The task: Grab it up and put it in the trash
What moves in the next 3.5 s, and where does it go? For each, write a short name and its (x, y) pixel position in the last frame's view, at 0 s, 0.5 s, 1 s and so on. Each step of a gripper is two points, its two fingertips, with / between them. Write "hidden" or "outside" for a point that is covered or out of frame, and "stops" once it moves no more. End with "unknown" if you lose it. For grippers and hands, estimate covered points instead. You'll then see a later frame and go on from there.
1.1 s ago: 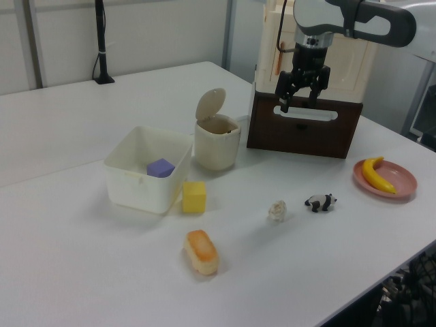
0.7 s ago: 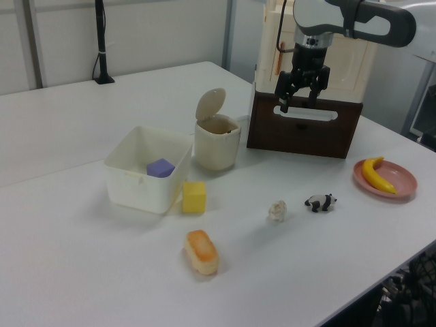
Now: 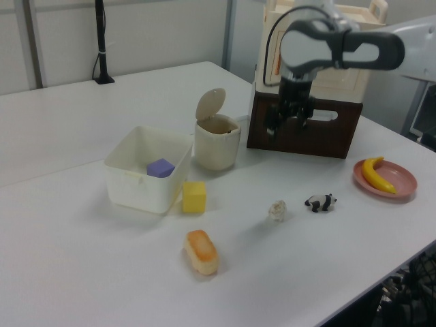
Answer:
crumpled white paper ball: (277, 211) (277, 211) (277, 211) (275, 200) (262, 161) (246, 122) (236, 107) hidden
gripper: (297, 136)/(273, 143) (294, 178)/(271, 188) (291, 200)/(270, 211) (278, 205)/(270, 209) (264, 163)/(259, 165) (247, 118)/(243, 120) (231, 107)/(222, 110) (240, 107)/(217, 114)

